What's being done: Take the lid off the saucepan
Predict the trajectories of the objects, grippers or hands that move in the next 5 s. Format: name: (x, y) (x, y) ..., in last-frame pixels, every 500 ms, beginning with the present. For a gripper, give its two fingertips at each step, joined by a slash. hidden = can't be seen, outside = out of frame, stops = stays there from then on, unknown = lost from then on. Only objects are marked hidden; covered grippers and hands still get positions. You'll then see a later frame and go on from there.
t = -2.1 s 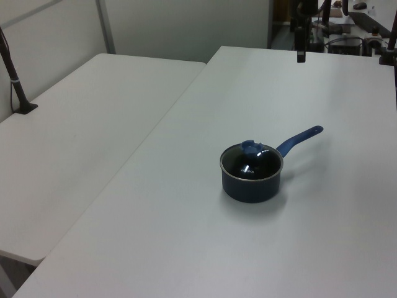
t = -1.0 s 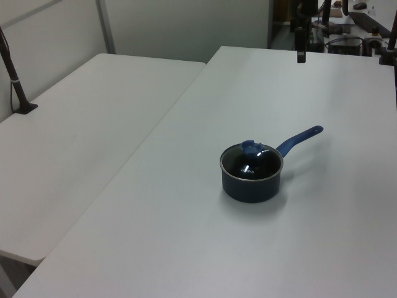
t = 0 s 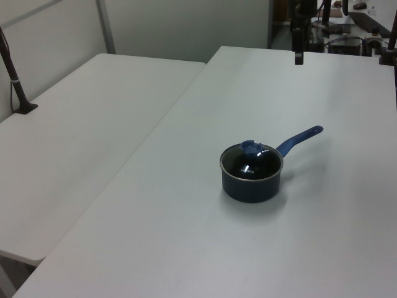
gripper: (305, 53)/(299, 65) (298, 63)/(289, 76) (274, 99)/(260, 113) (262, 131)/(248, 147) (254, 139)/(239, 155) (252, 142)/(239, 157) (253, 143)/(241, 158) (254, 143)/(244, 154) (254, 142)/(245, 153) stops

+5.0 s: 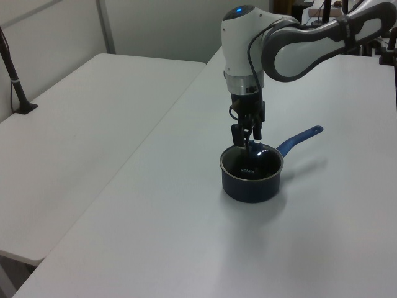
glass lid with blue knob: (251, 161) (251, 162) (251, 162) (250, 160) (252, 149) (252, 133) (256, 121) (262, 114) (264, 122) (263, 129) (263, 131)
gripper: (257, 141)/(245, 155) (257, 146)/(247, 158) (256, 147)/(248, 158) (255, 144)/(246, 156) (259, 132)/(249, 143) (258, 121)/(249, 132) (264, 95)/(256, 104) (268, 100)/(260, 109) (269, 109)/(262, 118) (268, 116)/(261, 125) (268, 120)/(261, 129)

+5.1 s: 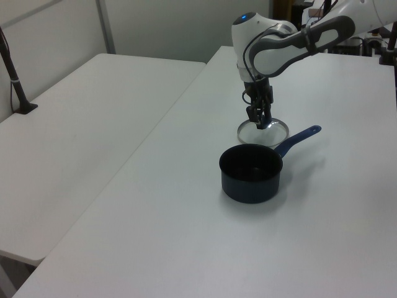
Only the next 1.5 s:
gripper: (268, 120)/(261, 129) (269, 122)/(262, 132) (268, 115)/(257, 130) (272, 86)/(260, 100)

